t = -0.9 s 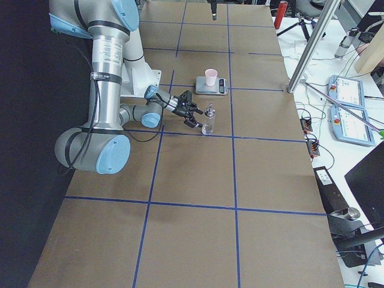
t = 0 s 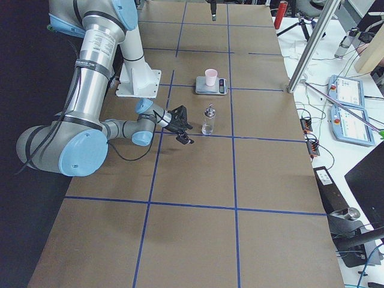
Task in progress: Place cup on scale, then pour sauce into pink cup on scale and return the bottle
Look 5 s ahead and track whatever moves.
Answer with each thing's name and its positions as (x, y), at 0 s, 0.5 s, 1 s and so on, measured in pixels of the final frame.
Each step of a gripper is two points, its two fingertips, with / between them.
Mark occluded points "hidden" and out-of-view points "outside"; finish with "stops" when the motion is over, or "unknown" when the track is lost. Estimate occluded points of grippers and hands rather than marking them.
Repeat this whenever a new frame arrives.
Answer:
robot's left gripper: (215, 18)/(214, 22) (216, 19)/(215, 23) (218, 19)/(217, 24) (226, 6)/(223, 12) outside outside outside outside outside outside outside
robot's right gripper: (192, 129)/(194, 142) (200, 140)/(202, 154) (214, 148)/(218, 164) (234, 149)/(241, 165) (225, 157)/(230, 176) (222, 156)/(226, 175) (215, 161)/(218, 180) (203, 173)/(203, 194) (203, 171)/(202, 192) (200, 167)/(200, 187) (199, 167)/(201, 187)

